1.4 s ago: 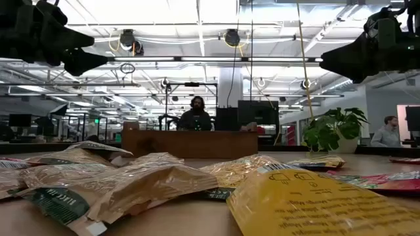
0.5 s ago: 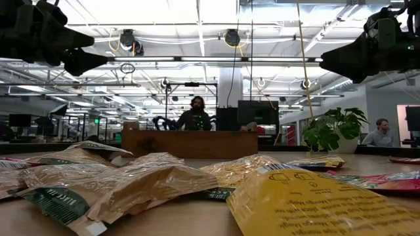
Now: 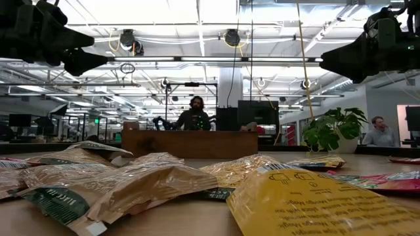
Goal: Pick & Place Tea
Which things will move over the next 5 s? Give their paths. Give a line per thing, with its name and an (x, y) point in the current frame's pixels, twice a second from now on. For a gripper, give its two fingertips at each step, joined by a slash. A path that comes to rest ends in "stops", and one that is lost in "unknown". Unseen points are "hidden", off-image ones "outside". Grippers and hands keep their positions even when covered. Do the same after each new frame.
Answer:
robot's right gripper: (319, 65)/(317, 71) (319, 65)/(317, 71) (319, 65)/(317, 71) (319, 65)/(317, 71) (319, 65)/(317, 71) (319, 65)/(317, 71) (319, 65)/(317, 71) (321, 49)/(318, 61) (325, 82)/(323, 88) outside outside

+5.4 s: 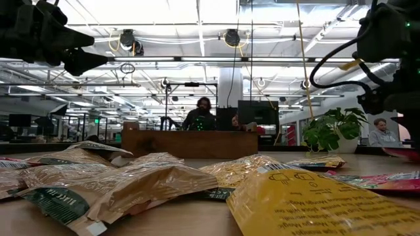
red tea packet: (405, 155) (407, 154) (370, 129) (307, 71) (266, 41) (250, 50) (246, 53) (244, 50) (242, 33) (244, 19) (243, 14)
robot's left gripper: (110, 61)/(97, 42) (110, 61)/(97, 42) (110, 61)/(97, 42) (110, 61)/(97, 43) (111, 57)/(101, 38) (111, 54)/(104, 43) (107, 49)/(111, 54) (114, 58)/(109, 34) (164, 30)/outside (241, 3)/outside (250, 3)/outside
robot's right gripper: outside outside (399, 155)/(400, 155) (297, 69)/(296, 70) (257, 49)/(257, 49) (240, 64)/(240, 65) (238, 60)/(239, 61) (238, 61)/(239, 62) (235, 32)/(234, 34) (240, 20)/(239, 23) (241, 13)/(240, 16)

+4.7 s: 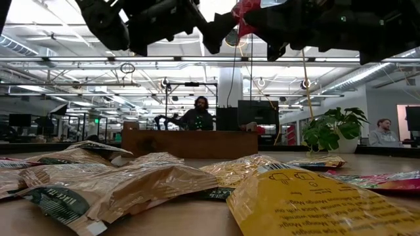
red tea packet: (245, 16) (242, 13) (239, 11) (236, 9) (213, 47) hidden hidden hidden hidden hidden hidden
robot's left gripper: (248, 6)/outside (250, 4)/outside outside outside (214, 38)/(214, 38) (201, 74)/(200, 74) (220, 49)/(220, 50) outside outside outside outside
robot's right gripper: (241, 18)/(240, 20) (241, 14)/(240, 16) (241, 14)/(240, 16) (241, 23)/(239, 28) (237, 43)/(236, 47) (231, 62)/(231, 66) (232, 60)/(231, 65) (229, 44)/(227, 49) (191, 47)/(192, 42) (186, 2)/outside outside

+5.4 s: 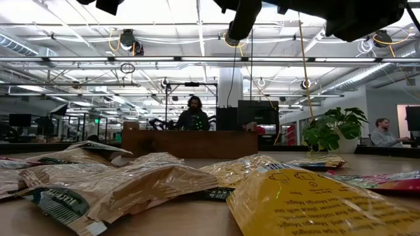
red tea packet: hidden hidden (186, 35) (215, 58) (219, 50) (214, 46) (209, 41) (205, 37) (205, 37) (206, 35) (195, 46)
robot's left gripper: outside outside outside outside (205, 22)/(207, 20) (191, 41)/(200, 25) (191, 52)/(199, 34) (202, 44)/(208, 24) (201, 41)/(204, 31) (204, 32)/(204, 31) (193, 43)/(193, 43)
robot's right gripper: outside outside (192, 33)/(192, 33) (224, 61)/(224, 61) (224, 55)/(224, 55) (218, 53)/(218, 53) (214, 43)/(214, 43) (213, 42)/(213, 42) (214, 44)/(214, 44) (213, 46)/(214, 44) (210, 59)/(215, 54)

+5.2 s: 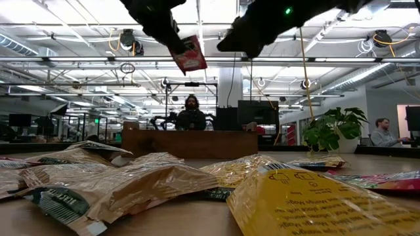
red tea packet: (188, 54) (188, 95) (190, 123) (190, 130) (192, 129) (191, 133) (191, 138) hidden (192, 131) stops
robot's left gripper: (186, 53)/(186, 53) (186, 95)/(186, 95) (192, 121)/(192, 121) (188, 126)/(188, 126) (193, 125)/(192, 125) (191, 121)/(189, 124) (193, 120)/(192, 120) (187, 147)/(187, 147) (187, 143)/(187, 144) (193, 135)/(191, 137) (215, 42)/(215, 42)
robot's right gripper: (218, 47)/(222, 44) (240, 21)/(238, 27) (256, 32)/(255, 37) (257, 34)/(255, 38) (257, 34)/(255, 38) (257, 37)/(256, 42) (257, 37)/(256, 42) (257, 37)/(256, 42) (258, 38)/(256, 43) (258, 38)/(256, 42) (321, 5)/(307, 15)

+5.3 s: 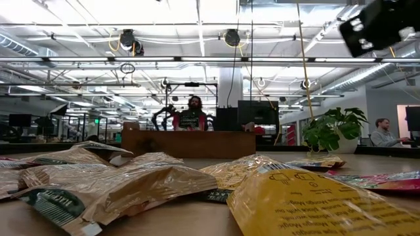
red tea packet: hidden hidden hidden hidden hidden (257, 62) (215, 52) (210, 48) (207, 48) (200, 49) (194, 50)
robot's left gripper: outside outside outside outside outside outside (203, 49)/(208, 36) (202, 38)/(207, 19) (206, 48)/(212, 30) (208, 42)/(209, 37) (195, 35)/(195, 35)
robot's right gripper: (408, 12)/(368, 34) outside outside outside (357, 89)/(356, 89) (258, 71)/(258, 71) (212, 59)/(212, 58) (210, 59)/(210, 58) (208, 58)/(208, 57) (208, 58)/(208, 57) (206, 62)/(209, 58)

